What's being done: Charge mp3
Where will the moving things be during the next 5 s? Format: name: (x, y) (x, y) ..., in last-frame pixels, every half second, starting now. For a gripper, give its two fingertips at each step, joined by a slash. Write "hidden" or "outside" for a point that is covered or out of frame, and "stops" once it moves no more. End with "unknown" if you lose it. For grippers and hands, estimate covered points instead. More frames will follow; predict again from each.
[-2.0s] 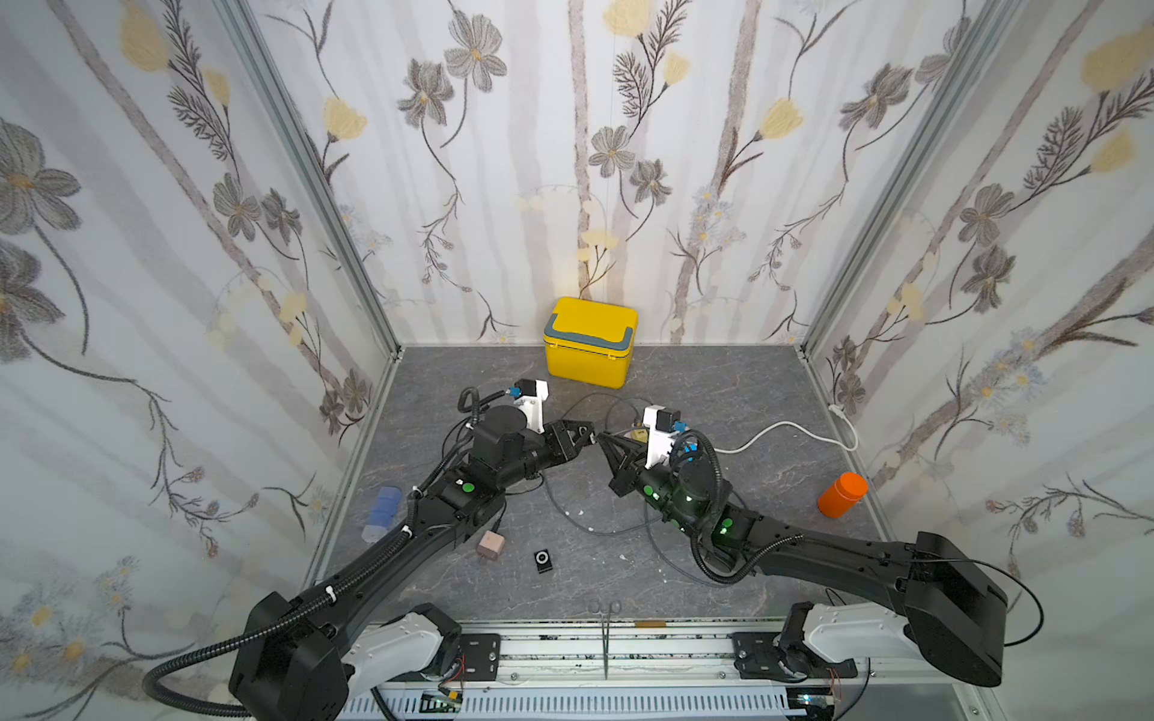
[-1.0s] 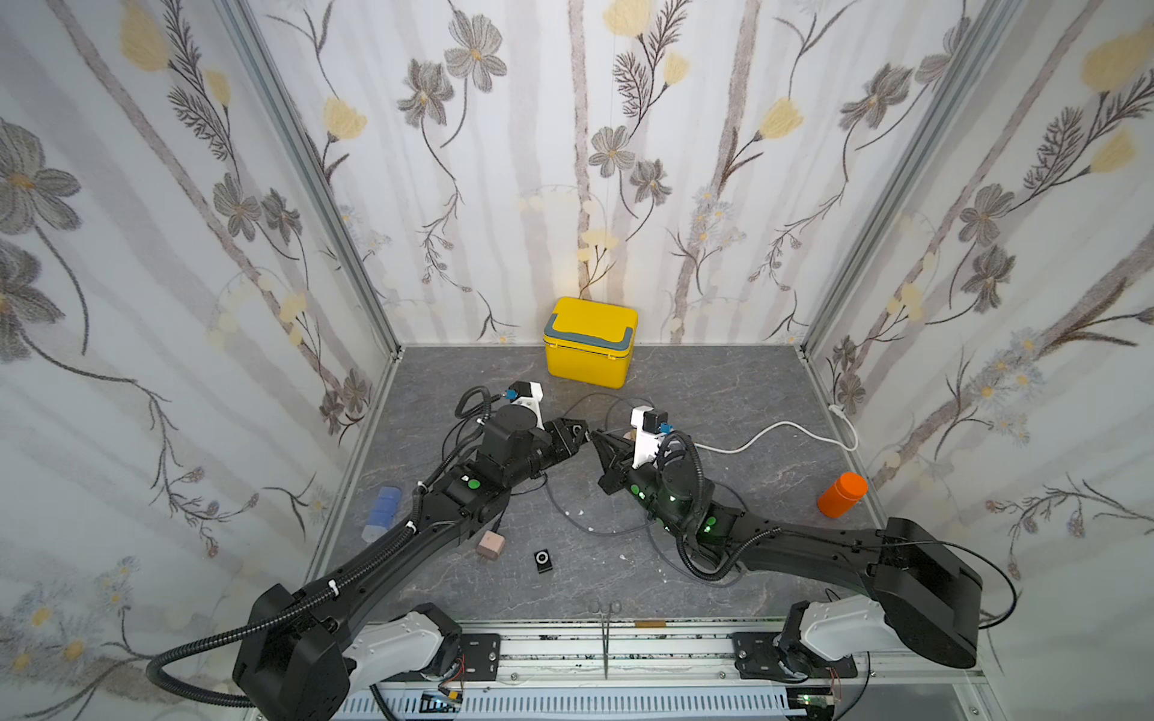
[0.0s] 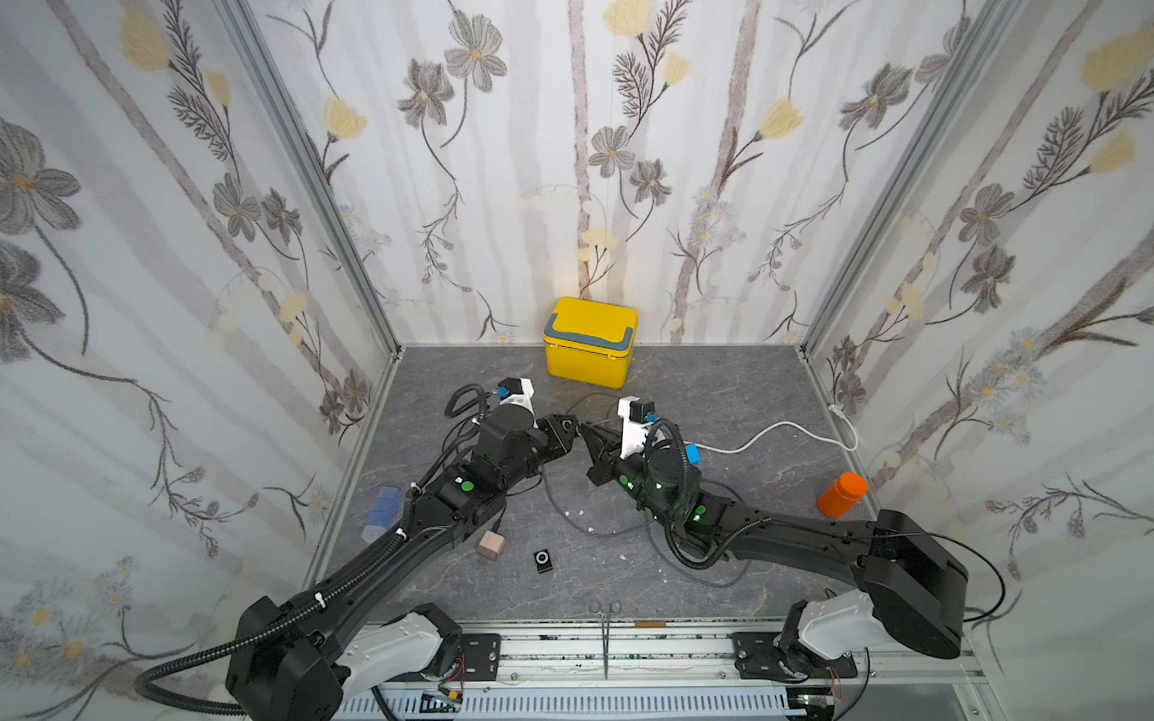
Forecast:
black mp3 player: (570, 425) (577, 429) (577, 433) (570, 433) (577, 434) (622, 450) hidden hidden hidden hidden hidden
robot's left gripper: (568, 424)/(577, 419) (574, 428)/(584, 424) (574, 427)/(585, 424) (563, 431)/(575, 429) (567, 432)/(580, 431) (615, 448)/(628, 449) (676, 449)/(688, 452) (673, 451)/(685, 454) (617, 465)/(630, 466) (592, 494)/(604, 494) (589, 494)/(606, 494)
robot's right gripper: (581, 430)/(582, 430) (580, 440)/(588, 436) (574, 471)/(590, 458) (615, 455)/(633, 441) (684, 404)/(706, 400) (726, 394)/(748, 398) (726, 397)/(747, 402) (728, 395)/(749, 399) (724, 399)/(744, 404) (708, 406)/(727, 411) (698, 410)/(717, 413)

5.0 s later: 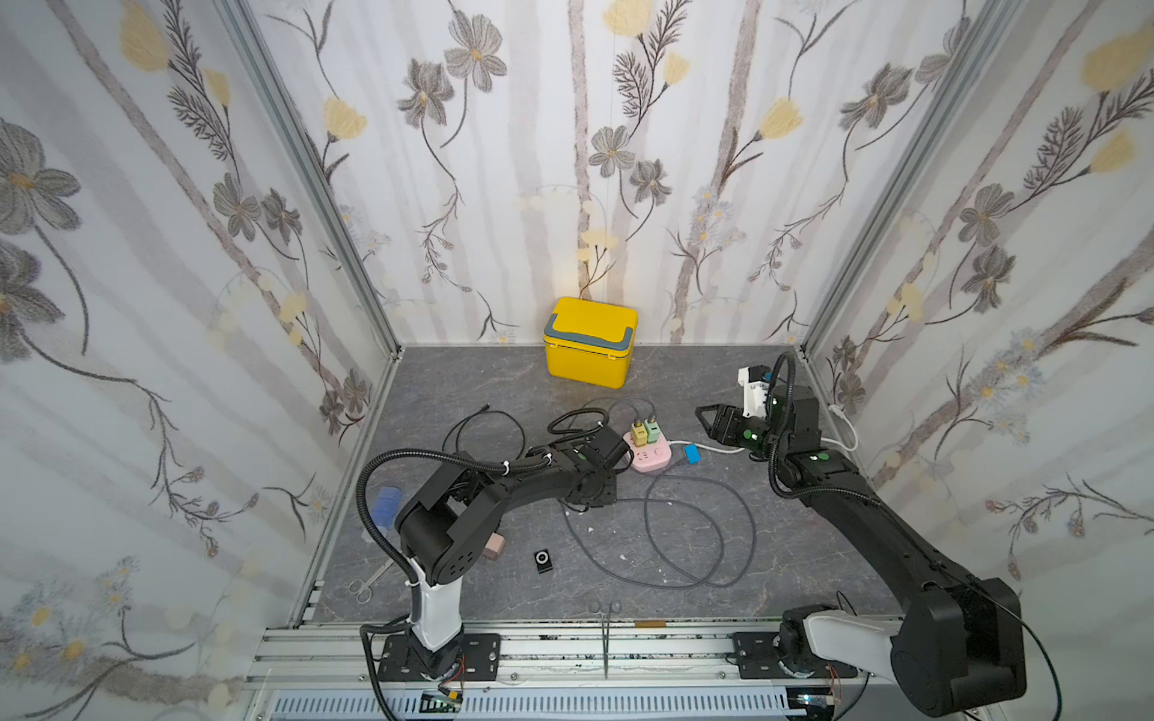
pink charger plug: (490, 544) (490, 544) (490, 544) hidden hidden hidden hidden hidden (562, 509) (567, 505) (569, 502)
black cable: (481, 452) (481, 452) (481, 452) (481, 452) (481, 452) (481, 452) (484, 451) (495, 445) (517, 440) (525, 438) (528, 437)
robot's left gripper: (588, 494)/(606, 494) (577, 483)/(599, 482) (498, 533)/(533, 526) (471, 556)/(513, 539) (479, 552)/(516, 539) (504, 546)/(538, 538) (507, 540)/(530, 536) (523, 522)/(542, 521) (549, 514)/(567, 519) stops
robot's right gripper: (697, 410)/(717, 414) (688, 412)/(708, 415) (653, 418)/(671, 417) (628, 420)/(645, 418) (621, 424)/(637, 422) (621, 428)/(636, 425) (617, 434)/(631, 431) (590, 459)/(604, 455) (569, 485)/(582, 481) (559, 506)/(569, 501) (556, 513)/(560, 511)

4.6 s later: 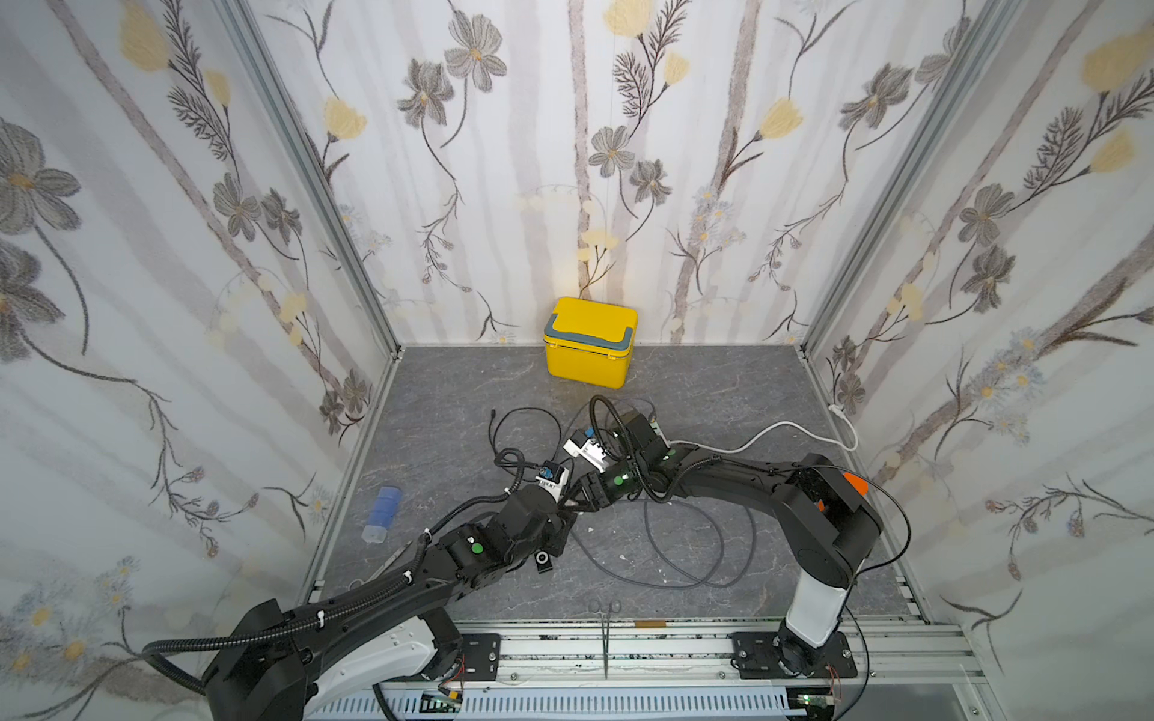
pink charger plug: (568, 505) (569, 502) (573, 495) (584, 483) hidden hidden hidden hidden hidden hidden hidden
black cable: (526, 438) (529, 437) (532, 435) (546, 430) (562, 429) (571, 429) stops
robot's left gripper: (555, 509)/(573, 516) (550, 510)/(568, 519) (538, 487)/(570, 498) (494, 456)/(528, 450) (493, 450)/(526, 439) (489, 445)/(522, 433) (490, 443)/(522, 431) (492, 444)/(524, 432) (495, 440)/(527, 428) stops
robot's right gripper: (559, 508)/(569, 503) (556, 512)/(558, 511) (561, 497)/(565, 493) (596, 477)/(602, 471) (632, 460)/(640, 454) (646, 446)/(654, 443) stops

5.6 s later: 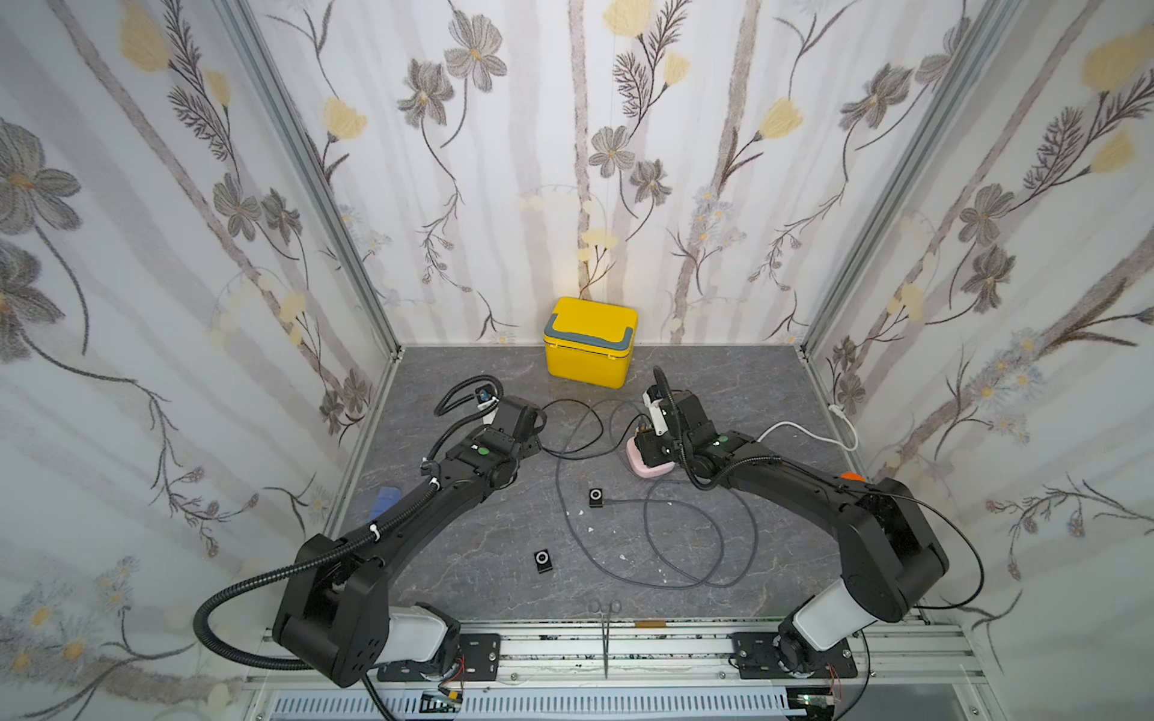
robot's left gripper: (497, 442)/(526, 431) (511, 436)/(533, 428) (518, 437)/(534, 430) (524, 433)/(529, 431) (519, 422)/(521, 421) (499, 404)/(502, 403) (502, 428)/(504, 427) (507, 434)/(509, 432) (499, 433)/(519, 420) (500, 407)/(522, 404) (525, 384)/(542, 396)
robot's right gripper: (637, 440)/(658, 434) (640, 445)/(660, 435) (639, 443)/(658, 431) (636, 446)/(655, 434) (625, 448)/(644, 435) (592, 445)/(609, 428) (519, 472)/(531, 448) (511, 457)/(514, 451) (526, 436)/(527, 435) (566, 403)/(567, 402) (594, 401)/(594, 400)

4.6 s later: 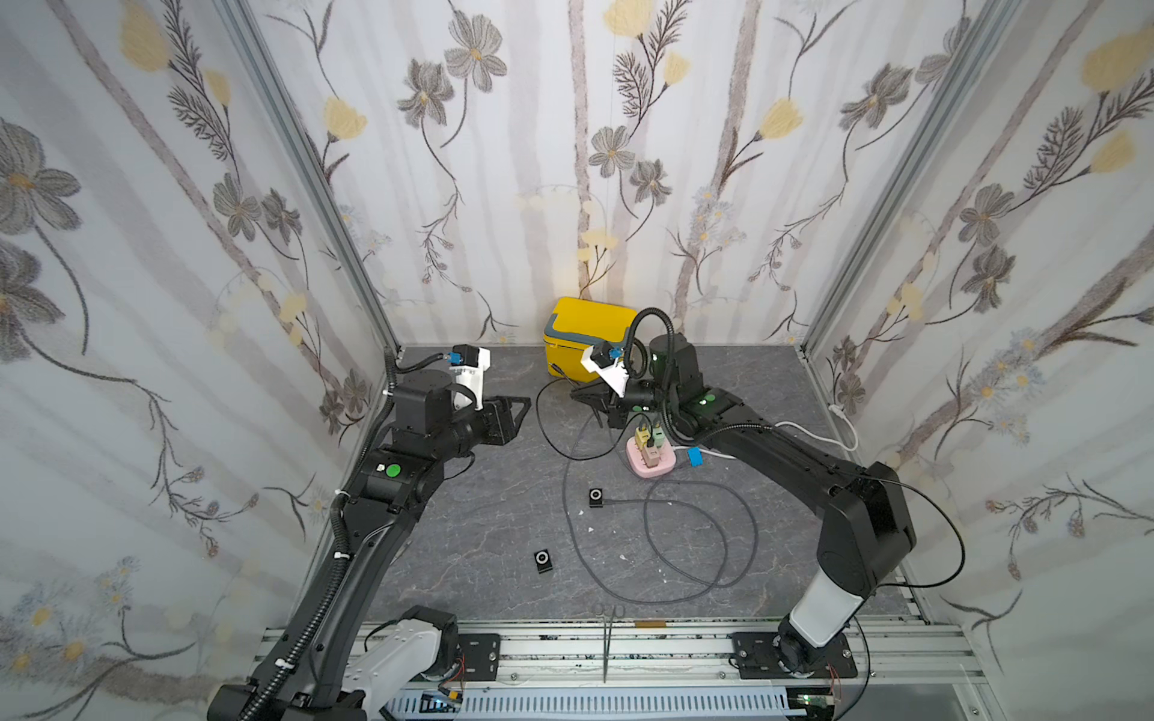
black cable: (573, 424) (582, 431) (587, 435) (588, 433) (588, 428) (588, 422) (588, 420) (588, 420) (584, 427) (593, 425) (595, 414)
robot's left gripper: (510, 401)/(530, 402) (529, 380)/(545, 394) (547, 380)/(557, 397) (546, 382)/(562, 391) (548, 385)/(564, 376) (562, 395)/(574, 387) (566, 393)/(572, 389) (570, 396)/(572, 395) (566, 398)/(568, 397) (587, 401)/(589, 402) (582, 405)/(584, 406)
robot's right gripper: (573, 394)/(573, 393) (598, 406)/(597, 405) (603, 426)/(603, 425) (599, 414)/(599, 413) (600, 405)/(601, 404) (590, 412)/(590, 411) (591, 413)/(592, 412) (591, 416)/(591, 415) (595, 441)/(612, 408) (574, 464)/(579, 435) (583, 435)/(588, 410)

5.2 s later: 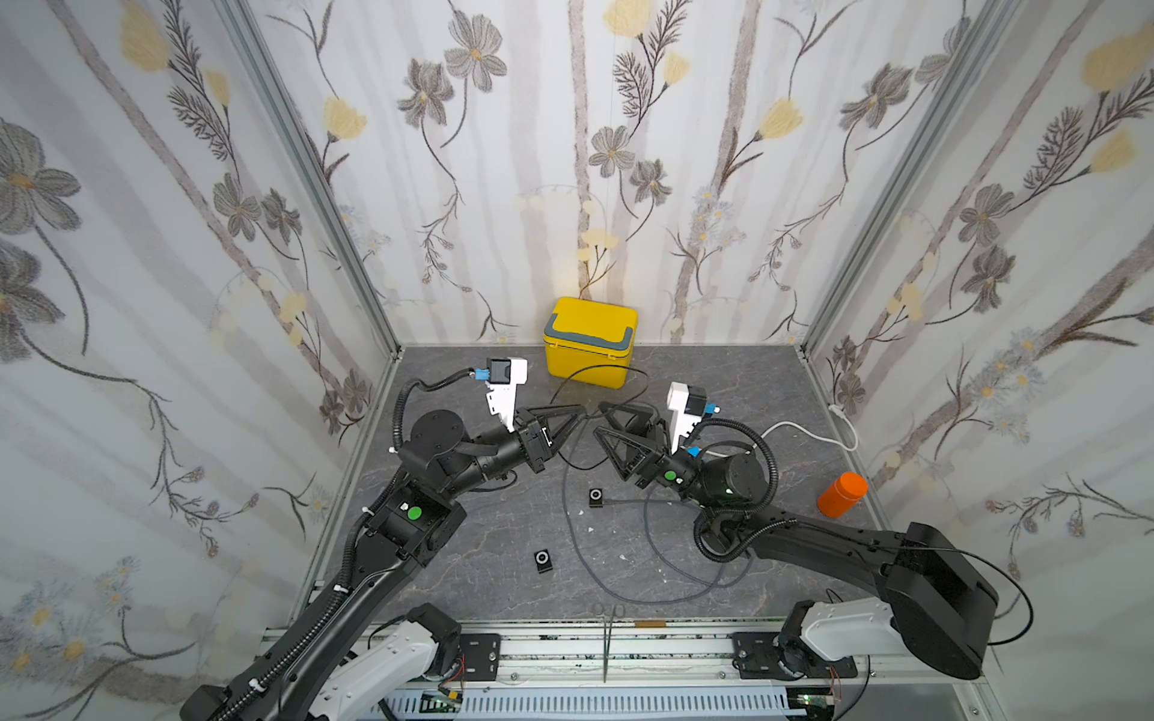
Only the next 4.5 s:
robot's left gripper: (581, 407)/(583, 408) (581, 407)/(583, 408) (560, 396)/(575, 404) (566, 419)/(575, 421) (576, 439)/(580, 442) stops
robot's right gripper: (598, 429)/(601, 405) (601, 407)/(601, 407) (608, 406)/(608, 406) (603, 424)/(603, 423) (604, 427)/(604, 425) (606, 428)/(606, 427) (605, 429)/(605, 427) (602, 438)/(599, 421) (593, 434)/(588, 424) (585, 444)/(583, 436)

